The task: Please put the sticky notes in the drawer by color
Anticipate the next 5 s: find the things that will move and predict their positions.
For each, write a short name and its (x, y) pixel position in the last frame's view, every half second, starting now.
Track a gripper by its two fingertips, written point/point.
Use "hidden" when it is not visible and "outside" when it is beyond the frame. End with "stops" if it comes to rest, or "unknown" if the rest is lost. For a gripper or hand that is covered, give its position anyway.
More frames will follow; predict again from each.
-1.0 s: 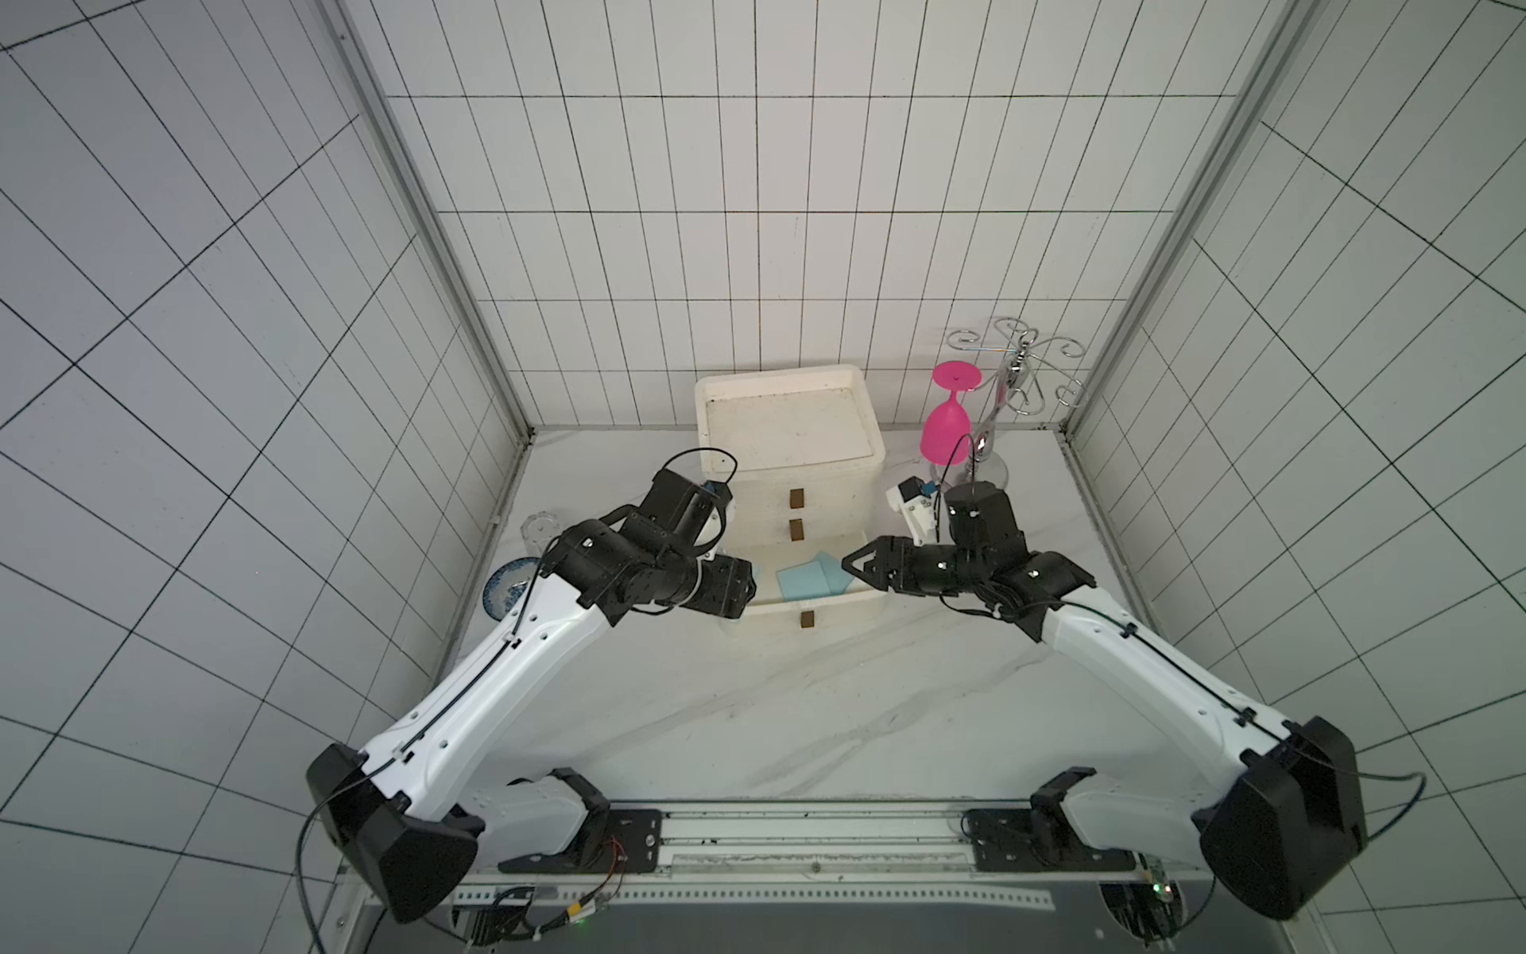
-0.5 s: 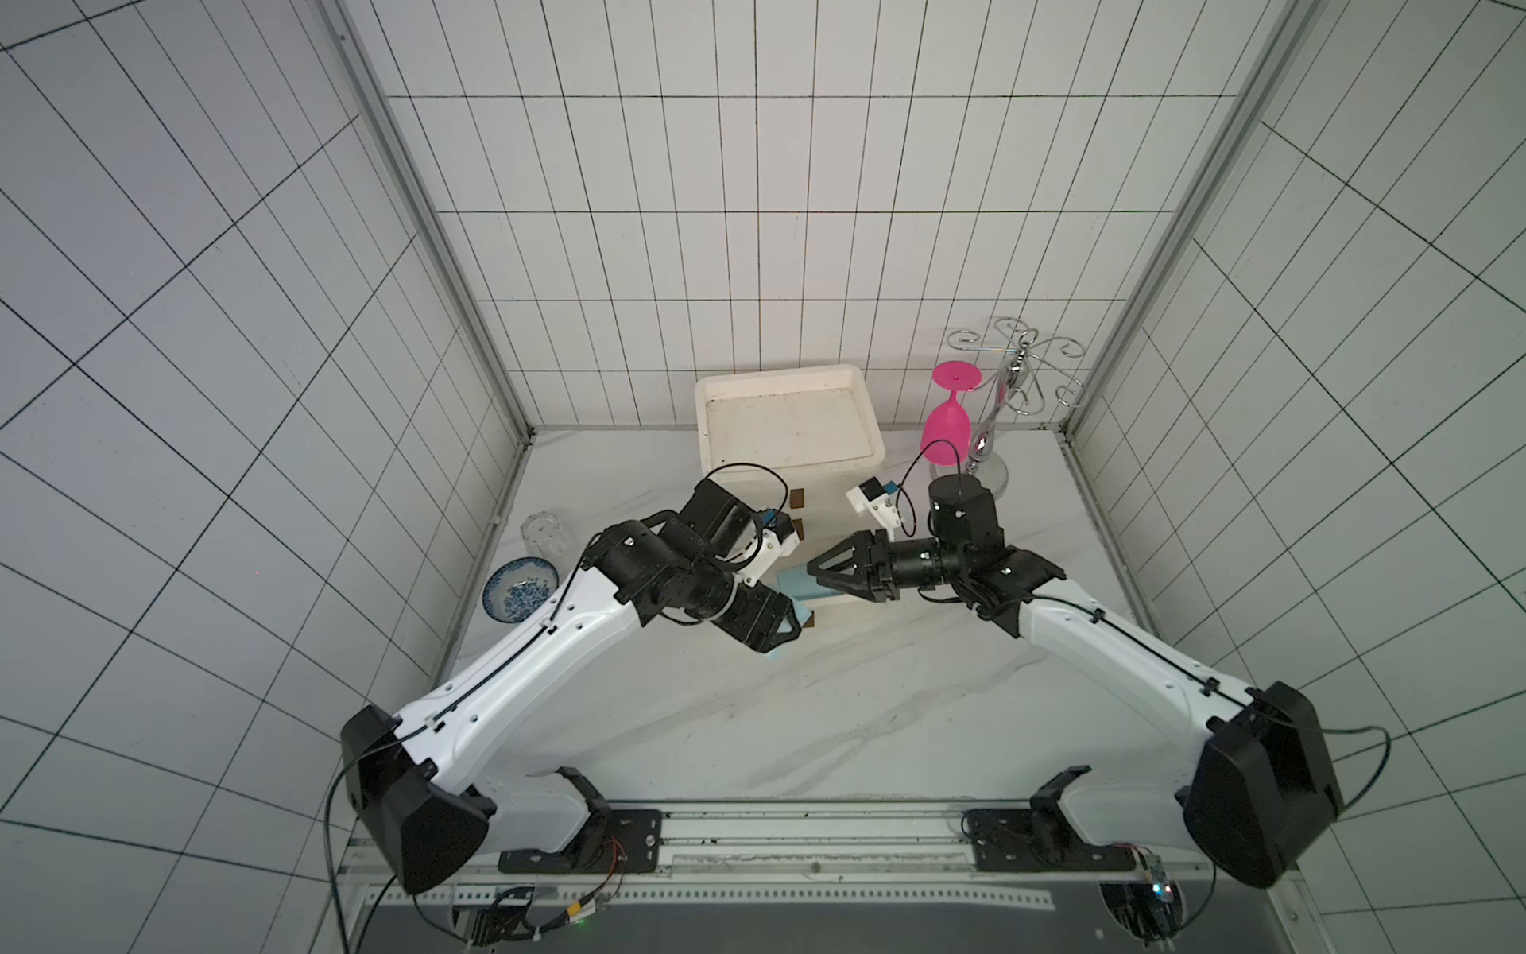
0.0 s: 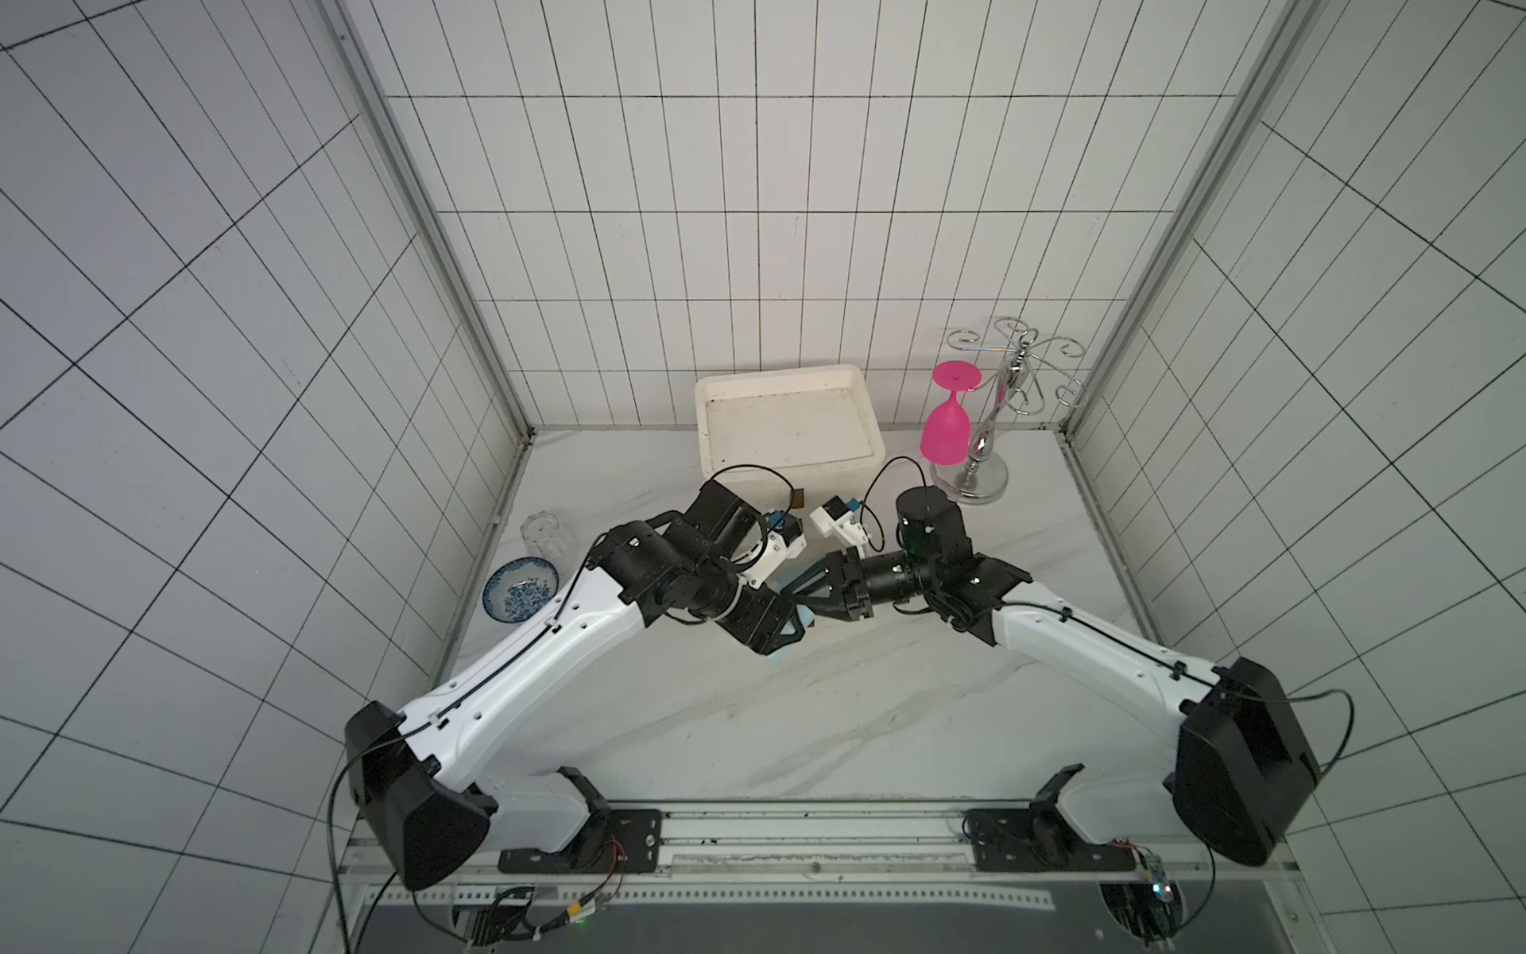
blue sticky note: (789, 622) (801, 568) (818, 560) (839, 549) (813, 572) stops
robot's left gripper: (765, 611)/(800, 636) (756, 604)/(796, 634) (702, 561)/(753, 572) (699, 576)/(738, 565) (700, 581)/(738, 571) (699, 581)/(737, 571) (698, 577)/(737, 566) (697, 443)/(741, 428) (772, 429)/(817, 425) (763, 440)/(809, 442) (765, 440)/(810, 441)
robot's right gripper: (782, 595)/(788, 604) (782, 613)/(784, 615) (831, 561)/(833, 564) (840, 551)/(845, 553) (815, 574)/(820, 576) (813, 568)/(830, 573) (860, 542)/(881, 545) (873, 622)/(895, 623) (850, 646)/(873, 644) (816, 630)/(839, 629) (798, 607)/(821, 606)

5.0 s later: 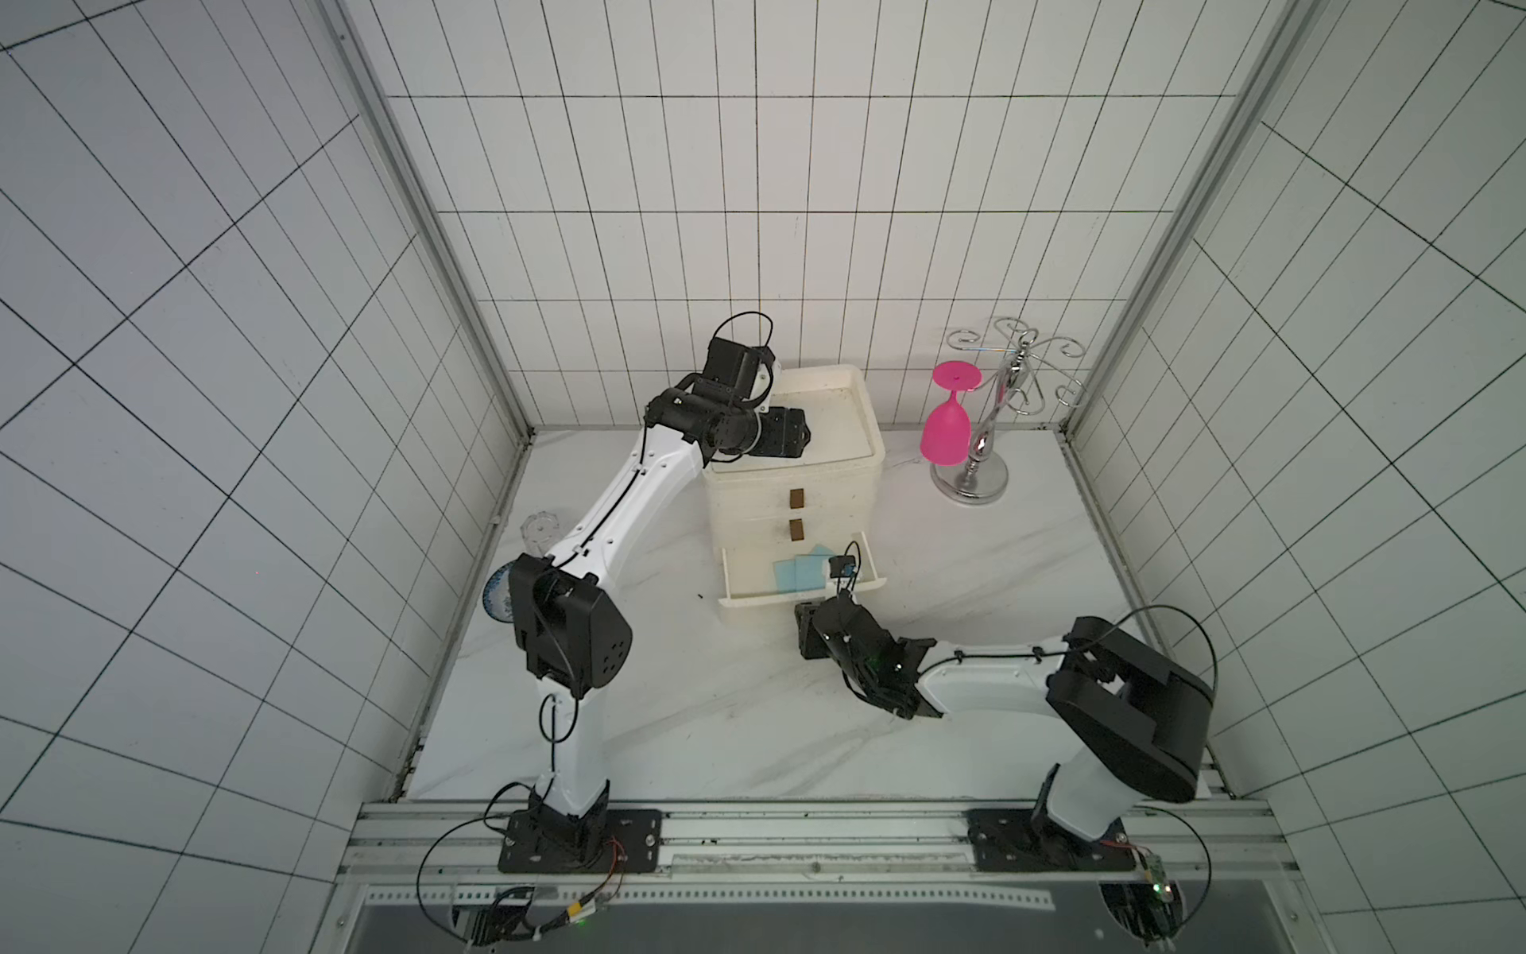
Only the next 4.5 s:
cream drawer with brown handle: (799, 575) (796, 556) (792, 540) (792, 531) stops
robot's left gripper: (765, 440)/(810, 441) (765, 440)/(810, 441) (765, 440)/(810, 441) (766, 440)/(810, 441) (766, 440)/(810, 441) (706, 448)/(754, 441) (566, 523)/(617, 490) (541, 591)/(596, 562) (559, 558)/(614, 540) (572, 544)/(627, 532)
robot's right gripper: (798, 607)/(821, 606) (789, 576)/(815, 576) (788, 562)/(812, 562) (779, 560)/(803, 559) (779, 555)/(802, 555) (860, 536)/(894, 539) (991, 536)/(1054, 556) (1020, 562)/(1086, 583) (1027, 559)/(1087, 581) (1012, 549)/(1070, 565)

